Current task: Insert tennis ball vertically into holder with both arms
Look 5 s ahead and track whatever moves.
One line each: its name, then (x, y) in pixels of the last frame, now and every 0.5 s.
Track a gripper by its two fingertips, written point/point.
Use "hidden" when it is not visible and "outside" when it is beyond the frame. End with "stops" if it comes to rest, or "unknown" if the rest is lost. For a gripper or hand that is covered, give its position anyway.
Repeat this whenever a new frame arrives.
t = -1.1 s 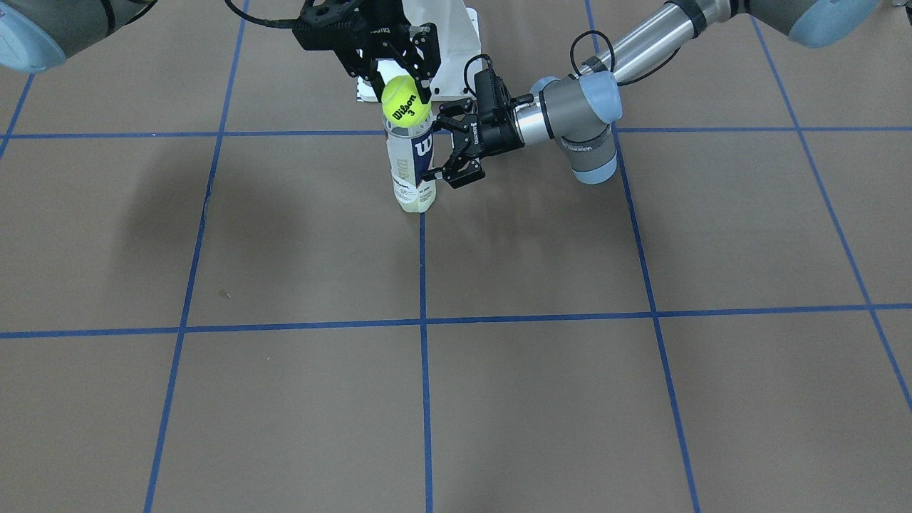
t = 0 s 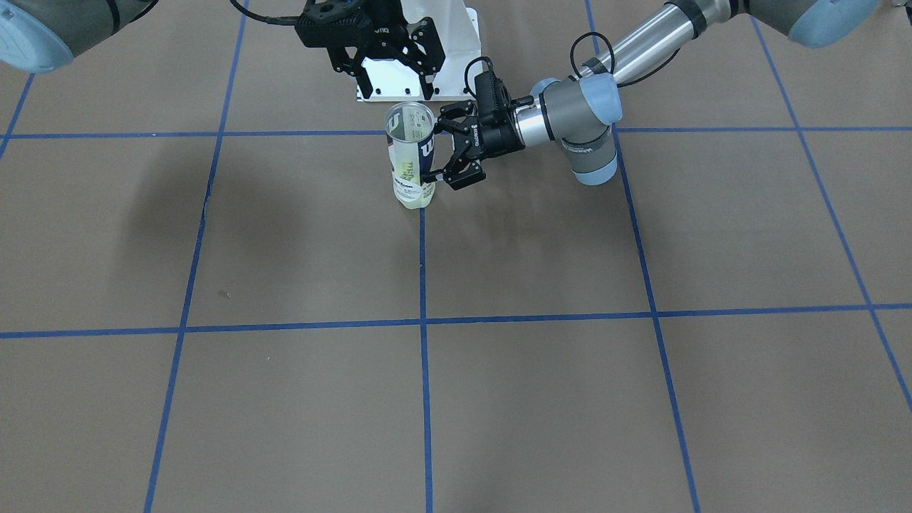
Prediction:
robot's left gripper: (423, 178)/(421, 137) (425, 177)/(423, 136) (445, 181)/(443, 140) (515, 213)/(505, 170) (633, 273)/(602, 228) (765, 320)/(705, 282) (830, 344)/(753, 316) (869, 352)/(784, 330) (891, 374)/(807, 351) outside outside
robot's right gripper: (426, 97)/(372, 97) (363, 111)/(302, 112) (229, 180)/(157, 182) (57, 250)/outside outside outside outside outside outside outside outside

